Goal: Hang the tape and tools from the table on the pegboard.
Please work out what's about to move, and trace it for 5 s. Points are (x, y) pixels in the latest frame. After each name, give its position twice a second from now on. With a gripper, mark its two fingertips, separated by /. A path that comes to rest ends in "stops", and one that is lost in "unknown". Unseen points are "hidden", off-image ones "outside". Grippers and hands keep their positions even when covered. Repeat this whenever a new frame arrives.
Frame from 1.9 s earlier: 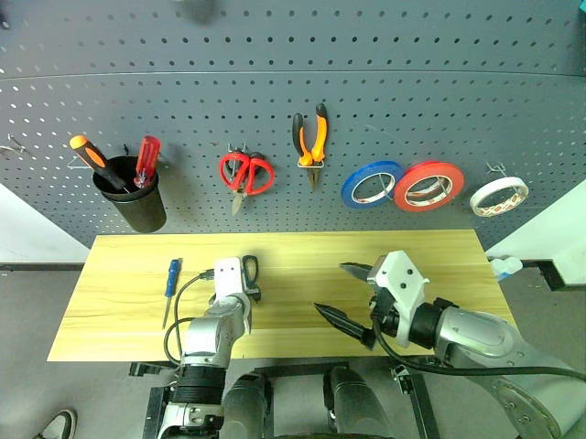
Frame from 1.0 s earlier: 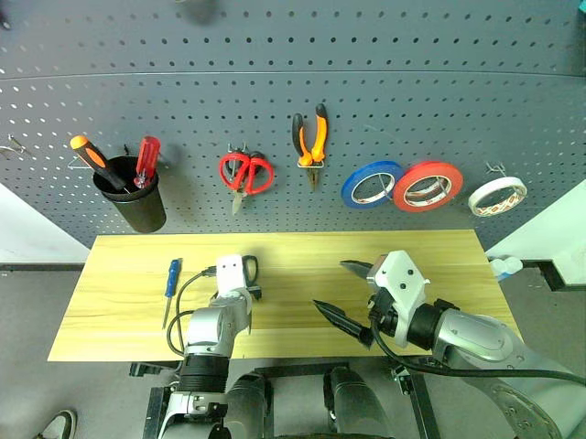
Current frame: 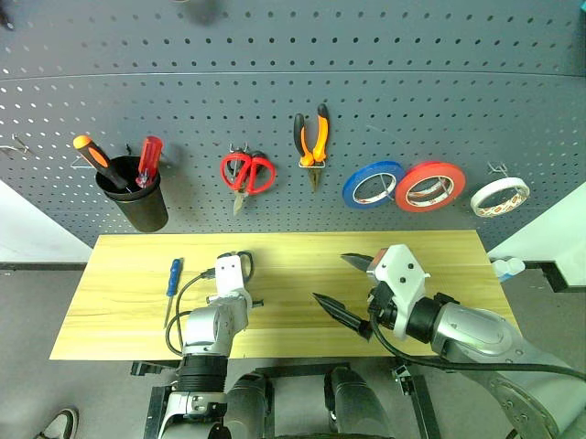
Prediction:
blue-handled scissors: (237, 280) (240, 279) (250, 275) (260, 263) (262, 266) (269, 265) (276, 264) (284, 254) (265, 229) (245, 210) (241, 202)
left gripper: (234, 290)/(242, 290) (237, 289)/(244, 289) (247, 285)/(254, 285) (256, 272)/(263, 272) (256, 274)/(264, 276) (261, 272)/(268, 275) (266, 270)/(271, 274) (271, 259)/(277, 263) (250, 236)/(260, 241) (232, 220)/(244, 224) (230, 213)/(241, 217)
right gripper: (312, 293)/(340, 255) (311, 294)/(338, 256) (313, 293)/(339, 254) (315, 292)/(342, 254) (316, 291)/(343, 253) (323, 285)/(351, 248) (330, 279)/(359, 243) (353, 272)/(382, 234) (359, 271)/(387, 232) stops

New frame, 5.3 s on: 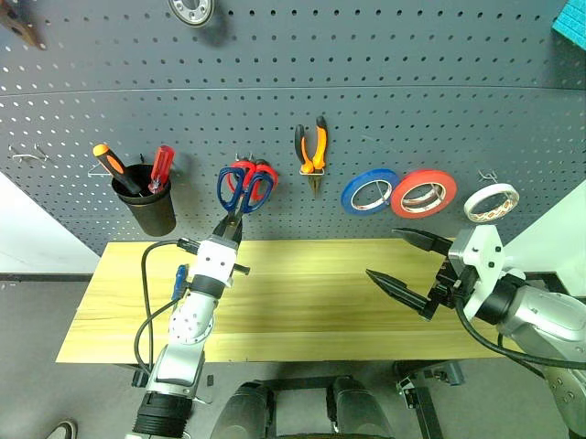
blue-handled scissors: (242, 201) (249, 198) (248, 197) (249, 197) (248, 197) (250, 197) (248, 197) (248, 190) (247, 184) (246, 179) (243, 174)
blue-handled screwdriver: (178, 293) (178, 293) (178, 293) (178, 293) (178, 293) hidden (178, 293) (175, 287) (172, 282) (169, 276) (167, 273)
left gripper: (231, 212)/(242, 216) (239, 209)/(249, 213) (237, 209)/(248, 212) (228, 208)/(255, 217) (218, 246)/(249, 255) (179, 270)/(218, 273) (157, 285)/(200, 286) (150, 284)/(190, 285) (142, 283)/(181, 283) (135, 281)/(171, 281) (146, 275)/(182, 273)
right gripper: (365, 270)/(391, 230) (366, 272)/(393, 231) (368, 278)/(395, 236) (368, 279)/(396, 237) (369, 286)/(396, 245) (368, 300)/(395, 257) (374, 303)/(400, 261) (387, 312)/(413, 269) (400, 320)/(426, 276) (415, 329)/(439, 284) (429, 344)/(453, 297)

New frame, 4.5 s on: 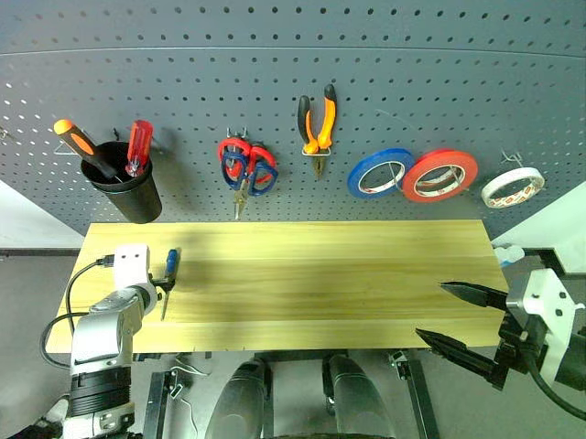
blue-handled scissors: (246, 179) (243, 174) (239, 172) (233, 173) (231, 173) (235, 174) (240, 182) (254, 192) (259, 198) (264, 199) (264, 199)
blue-handled screwdriver: (169, 276) (167, 273) (166, 272) (172, 271) (197, 274) (225, 276) (243, 256) (255, 228) (263, 227) (240, 207) (199, 160)
left gripper: (135, 281)/(171, 281) (146, 275)/(182, 273) (152, 273)/(187, 272) (167, 276)/(180, 275) (193, 280)/(202, 280) (221, 282)/(229, 282) (239, 262)/(247, 264) (250, 233)/(258, 237) (256, 231)/(266, 236) (232, 210)/(245, 216) (191, 161)/(208, 168)
right gripper: (415, 329)/(439, 284) (429, 344)/(453, 297) (440, 355)/(463, 306) (442, 356)/(464, 306) (438, 345)/(462, 297) (429, 325)/(457, 281) (416, 301)/(447, 262) (406, 278)/(439, 242) (407, 272)/(439, 238) (406, 267)/(438, 232) (407, 251)/(439, 210)

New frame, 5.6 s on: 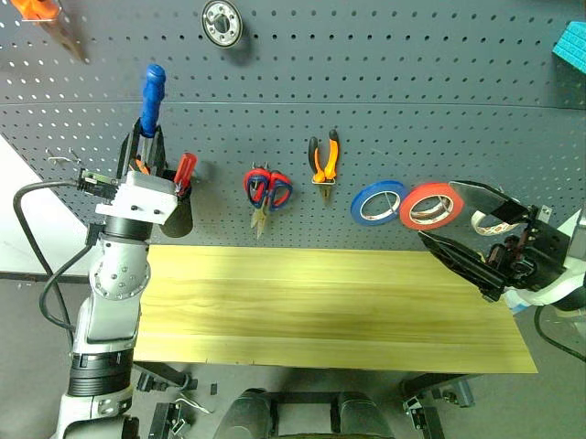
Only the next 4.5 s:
blue-handled scissors: (266, 199) (260, 199) (255, 199) (249, 197) (247, 194) (247, 192) (249, 192) (250, 196) (246, 202) (244, 208)
blue-handled screwdriver: (149, 117) (150, 129) (151, 142) (153, 150) (150, 157) (141, 172) (140, 187) (138, 198) (136, 205) (134, 210)
left gripper: (141, 118)/(159, 125) (142, 131)/(160, 137) (144, 145)/(160, 148) (146, 154)/(162, 157) (142, 162)/(160, 165) (129, 166)/(158, 170) (157, 138)/(204, 155) (204, 144)/(249, 167) (232, 200)/(265, 224) (246, 255)/(269, 276)
right gripper: (418, 231)/(449, 182) (431, 224)/(462, 171) (445, 217)/(475, 159) (423, 226)/(450, 168) (389, 243)/(413, 185) (363, 255)/(385, 198) (357, 253)/(379, 200) (353, 254)/(379, 213) (355, 271)/(387, 247) (360, 290)/(396, 281)

